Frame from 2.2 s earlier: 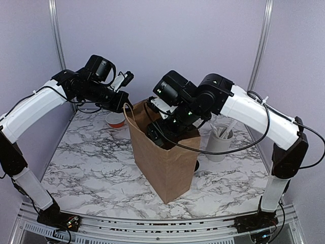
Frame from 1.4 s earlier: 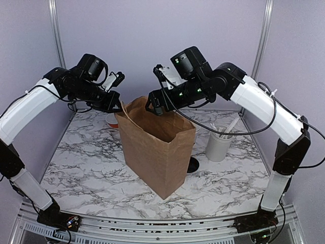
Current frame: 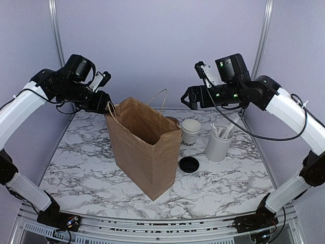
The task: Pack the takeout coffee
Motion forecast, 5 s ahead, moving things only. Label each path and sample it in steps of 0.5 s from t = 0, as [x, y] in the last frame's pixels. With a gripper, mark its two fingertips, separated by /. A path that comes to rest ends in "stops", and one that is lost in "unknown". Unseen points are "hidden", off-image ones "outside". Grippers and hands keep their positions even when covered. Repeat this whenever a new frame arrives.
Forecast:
white wrapped straw: [224, 136] [224, 136] [224, 136] [224, 136] [224, 136] [224, 136] [224, 136] [224, 136] [223, 135] [226, 131] [225, 118]
robot's left gripper: [105, 109]/[113, 110] [98, 102]/[117, 102] [89, 92]/[109, 90] [85, 88]/[105, 84] [86, 89]/[106, 85] stops
robot's right gripper: [182, 100]/[201, 97] [188, 105]/[207, 103] [211, 110]/[228, 112] [225, 124]/[235, 125] [228, 127]/[236, 128] [228, 129]/[236, 130] [229, 129]/[235, 130] [229, 130]/[232, 130] [231, 124]/[231, 124] [234, 119]/[234, 119] [236, 107]/[236, 107]

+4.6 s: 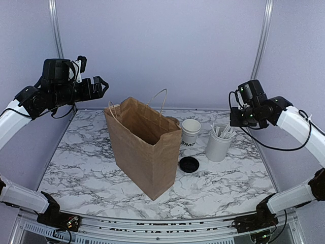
white wrapped straw: [226, 130] [225, 116] [224, 101] [215, 88] [190, 76] [163, 90] [150, 113] [148, 120] hidden hidden hidden
robot's left gripper: [88, 90]/[107, 86] [88, 91]/[108, 87] [88, 90]/[108, 86] [86, 93]/[106, 88] [83, 98]/[102, 92] [81, 99]/[101, 93] [80, 99]/[100, 92] [80, 100]/[99, 93] [81, 102]/[100, 95] [81, 103]/[100, 96] [77, 112]/[95, 104]
robot's right gripper: [234, 119]/[234, 119] [237, 106]/[237, 106] [238, 91]/[238, 91] [226, 69]/[226, 69] [212, 53]/[212, 53] [170, 74]/[170, 74] [155, 98]/[155, 98] [148, 103]/[150, 101] [146, 107]/[154, 102] [154, 105]/[172, 94] [203, 100]/[223, 98]

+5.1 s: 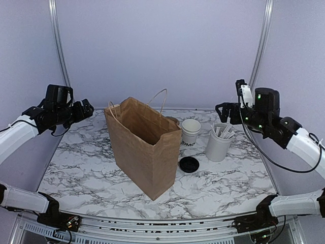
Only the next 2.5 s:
robot's left gripper: [75, 118]/[93, 109] [73, 131]/[89, 122] [75, 132]/[92, 127] [62, 136]/[80, 132] [58, 138]/[76, 135] [60, 137]/[77, 134]
robot's right gripper: [216, 107]/[235, 107] [236, 133]/[254, 137] [247, 144]/[264, 149] [243, 139]/[260, 141] [239, 133]/[257, 135] [239, 134]/[257, 135]

